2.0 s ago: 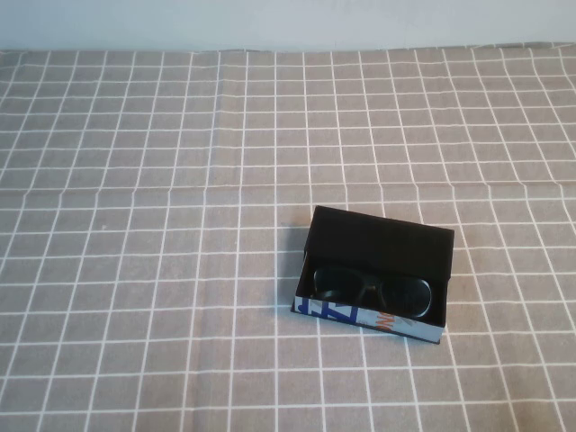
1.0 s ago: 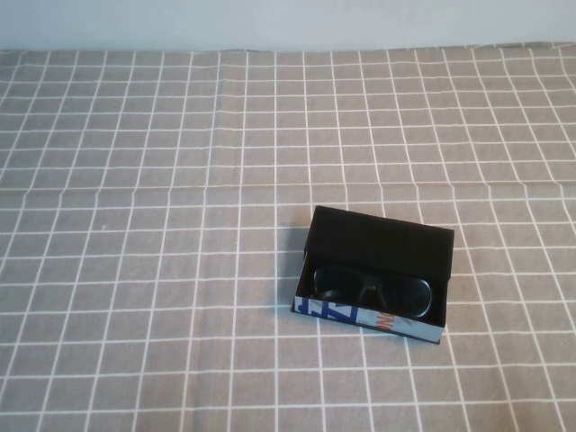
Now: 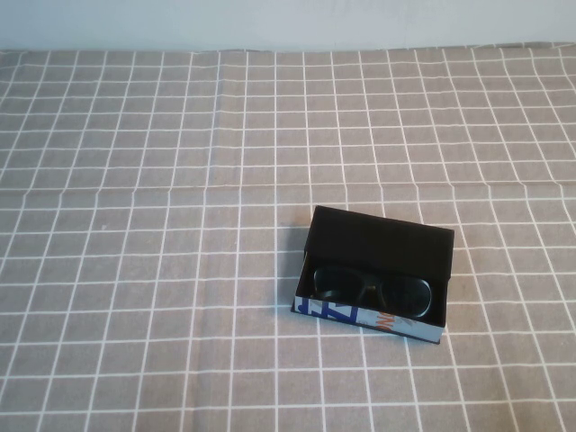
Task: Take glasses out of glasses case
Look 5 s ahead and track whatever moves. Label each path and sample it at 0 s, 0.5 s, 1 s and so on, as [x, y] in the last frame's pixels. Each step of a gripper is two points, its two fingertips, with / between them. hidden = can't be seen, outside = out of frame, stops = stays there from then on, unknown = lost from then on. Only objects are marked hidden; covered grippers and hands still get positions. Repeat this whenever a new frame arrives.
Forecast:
robot's right gripper: outside outside outside outside [507, 273]/[507, 273] [395, 278]/[402, 252] [376, 279]/[384, 254] [371, 281]/[379, 257] [365, 289]/[372, 265] [368, 285]/[372, 273] [447, 196]/[447, 196]

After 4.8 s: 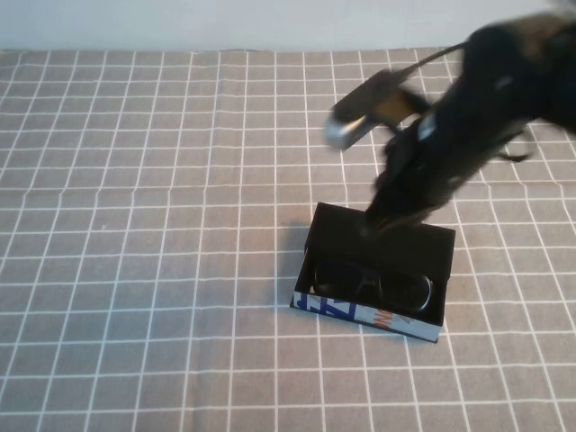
black glasses case with printed side: [373, 272] [374, 273] [375, 274] [375, 273] [375, 269] [375, 269] [374, 276] [372, 284] [371, 289] stops
robot's right gripper: [388, 207]/[388, 207] [405, 228]/[415, 217] [371, 281]/[384, 255] [372, 273]/[385, 246] [373, 272]/[386, 243] [373, 262]/[387, 231] [372, 270]/[385, 238] [367, 276]/[381, 245] [366, 284]/[380, 252] [366, 281]/[379, 249] [365, 287]/[380, 248]

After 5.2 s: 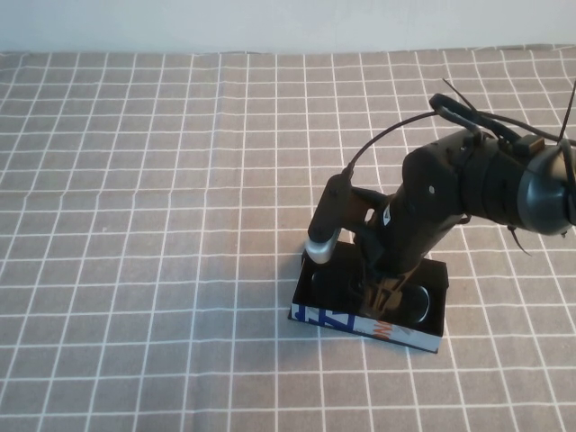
black sunglasses: [370, 296] [368, 293] [367, 293] [367, 292] [367, 288] [370, 270] [373, 253] [467, 226] [499, 292] [524, 346] [524, 346]
black glasses case with printed side: [370, 293] [367, 292] [368, 289] [369, 286] [370, 284] [371, 280] stops
robot's right gripper: [365, 288]/[380, 250] [365, 277]/[375, 251] [373, 249]/[373, 248] [367, 277]/[380, 247] [362, 289]/[375, 261] [365, 293]/[370, 282] [370, 242]/[371, 240] [474, 206]/[476, 206] [559, 321]/[562, 321] [540, 315]/[572, 318] outside

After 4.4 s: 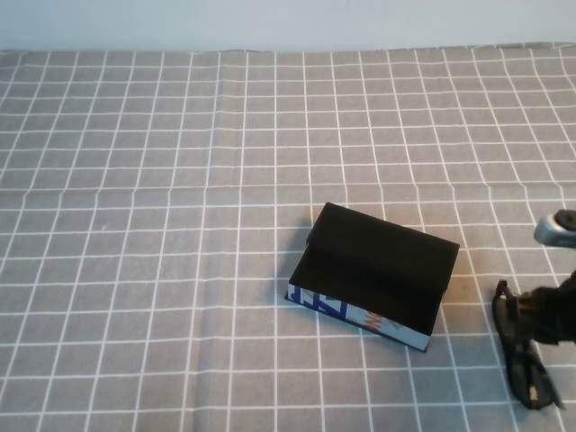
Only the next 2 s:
robot's right gripper: [543, 328]/[569, 330] outside outside outside outside

